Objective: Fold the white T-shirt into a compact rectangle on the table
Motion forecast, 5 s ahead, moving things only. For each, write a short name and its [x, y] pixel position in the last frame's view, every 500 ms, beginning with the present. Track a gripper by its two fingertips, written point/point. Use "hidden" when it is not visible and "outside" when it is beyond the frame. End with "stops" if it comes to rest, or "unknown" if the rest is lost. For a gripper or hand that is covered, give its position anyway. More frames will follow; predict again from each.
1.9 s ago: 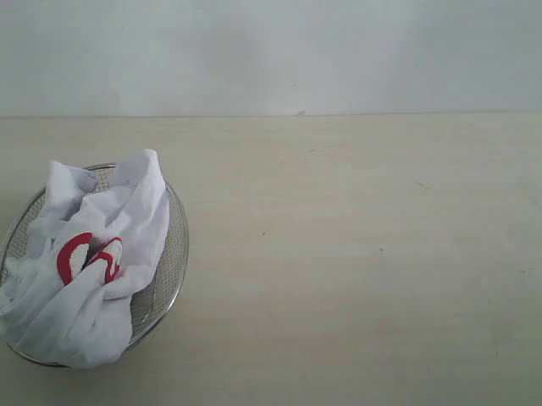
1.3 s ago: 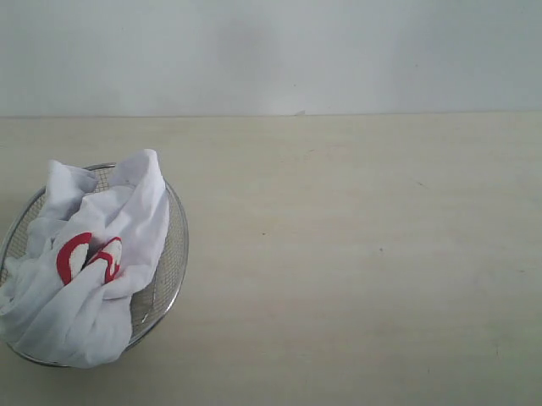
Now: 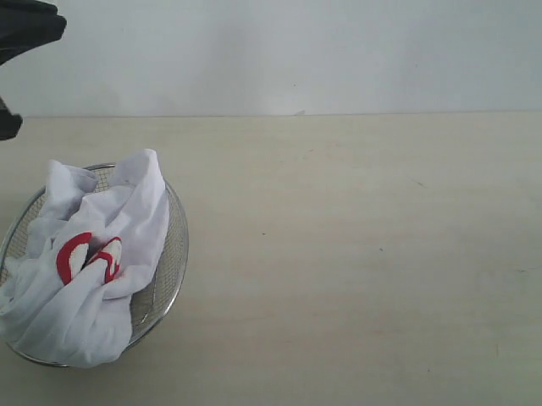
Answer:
white T-shirt: [88, 267] [88, 267] [88, 267] [88, 261] [88, 229] [87, 198] [76, 158] [49, 106] [110, 147] [172, 188] [194, 220]
wire mesh basket: [93, 264] [93, 264] [93, 264] [93, 258] [92, 228] [92, 199] [91, 179] stops
robot's left gripper: [47, 11]/[50, 16] outside [62, 215]/[102, 211] [72, 265]/[135, 252] [97, 302]/[107, 299] [116, 200]/[122, 199] [95, 136]/[101, 136] outside outside outside [270, 109]/[276, 110]

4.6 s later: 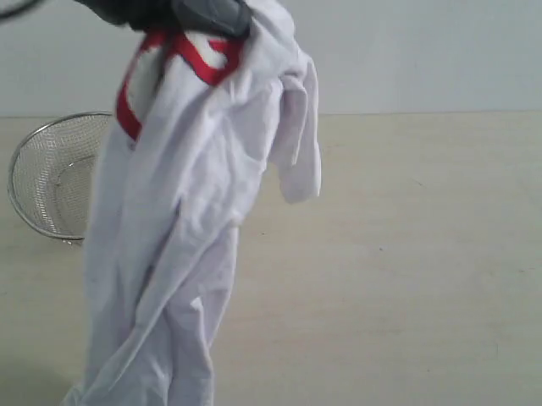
white T-shirt: [184, 196] [197, 226] [210, 255] [218, 273] [218, 273] [218, 273] [218, 273] [218, 273] [218, 273] [225, 271] [256, 262]
robot's left gripper: [240, 26]/[248, 25] [271, 122]/[277, 123] [262, 137]/[323, 145] [265, 83]/[331, 101] [272, 80]/[316, 101] [231, 113]/[234, 114] [150, 150]/[153, 150] [163, 114]/[165, 113] [193, 134]/[195, 134] [230, 113]/[232, 113] [225, 118]/[227, 117]
robot's right gripper: outside outside outside outside outside [532, 95]/[532, 95] [366, 117]/[366, 117] [344, 144]/[344, 144] [311, 154]/[348, 169] [298, 162]/[314, 170] [368, 121]/[369, 121]

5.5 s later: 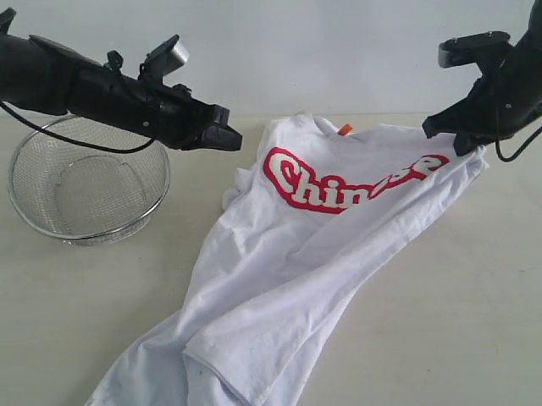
wire mesh basket: [89, 178] [89, 178] [89, 178] [89, 178] [89, 178] [86, 179] [84, 179] [82, 180] [75, 184] stops
robot's left gripper: [240, 142]/[242, 142] [240, 138]/[242, 138] [235, 148]/[237, 148] [267, 164]/[269, 164] [273, 168]/[275, 168] [227, 154]/[229, 154] [249, 132]/[251, 132] [210, 152]/[231, 149] [218, 186]/[243, 179] [237, 202]/[263, 195] [238, 196]/[241, 196]
robot's right gripper: [458, 150]/[459, 150] [464, 154]/[490, 151] [382, 168]/[383, 168] [371, 205]/[371, 205] [369, 213]/[370, 213] stops

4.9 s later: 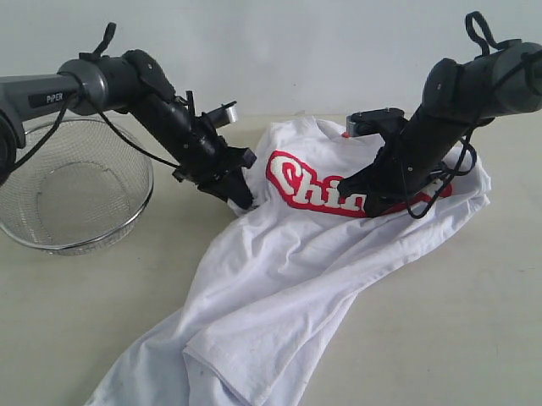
white T-shirt: [288, 257] [279, 252] [277, 250] [279, 252] [279, 252] [279, 252] [279, 252] [279, 252] [279, 252] [282, 252] [295, 259]
robot's left gripper: [248, 207]/[251, 206] [186, 115]/[189, 115] [164, 106]/[179, 109] [154, 101]/[186, 98] [259, 177]/[262, 177] [229, 259]/[231, 260] [212, 310]/[214, 311] [214, 318]/[217, 319] stops
robot's right gripper: [369, 216]/[369, 216] [369, 216]/[369, 216] [369, 216]/[369, 216] [368, 216]/[368, 216] [470, 156]/[470, 156] [356, 281]/[356, 281] [267, 356]/[292, 344] [246, 404]/[286, 389] [247, 392]/[266, 387] [263, 364]/[264, 364] [356, 362]/[357, 362]

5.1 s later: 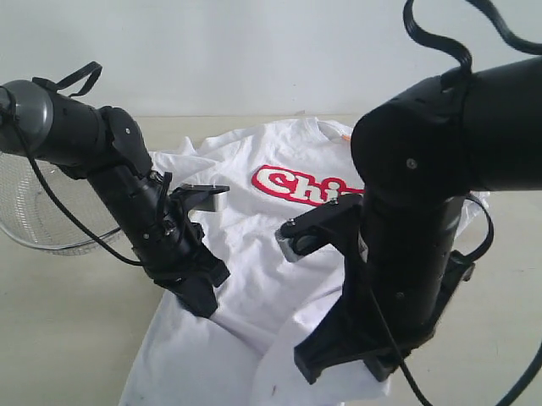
white T-shirt: [298, 261] [322, 271] [329, 273] [335, 271] [336, 273] [336, 273] [333, 276] stops
robot's left gripper: [210, 315]/[212, 316] [210, 316]/[212, 317] [204, 296]/[207, 298] outside outside outside outside [198, 268]/[201, 270] [252, 205]/[254, 206] [240, 218]/[242, 219] [257, 234]/[259, 234]
robot's right gripper: [372, 367]/[372, 367] outside outside outside outside [540, 251]/[540, 250] [540, 178]/[540, 178] [498, 179]/[499, 179] [490, 147]/[490, 147] [480, 166]/[489, 184] [438, 149]/[468, 195]

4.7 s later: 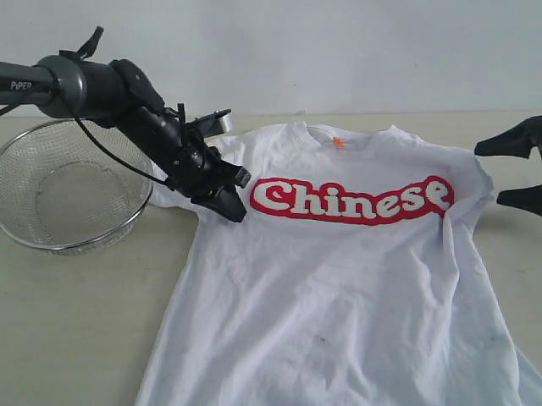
robot's left gripper: [243, 220]/[245, 220] [258, 236]/[260, 236] [258, 238]/[260, 239] [258, 238]/[260, 238] [259, 239]/[261, 239] [259, 240]/[261, 240] stops
robot's right gripper: [474, 151]/[494, 196] [433, 146]/[463, 191] [459, 164]/[462, 167] [435, 129]/[435, 129] [347, 229]/[347, 229] [340, 194]/[373, 181] [388, 139]/[423, 122] [391, 171]/[405, 169] [399, 157]/[399, 157] [390, 137]/[390, 137] [390, 118]/[426, 109]

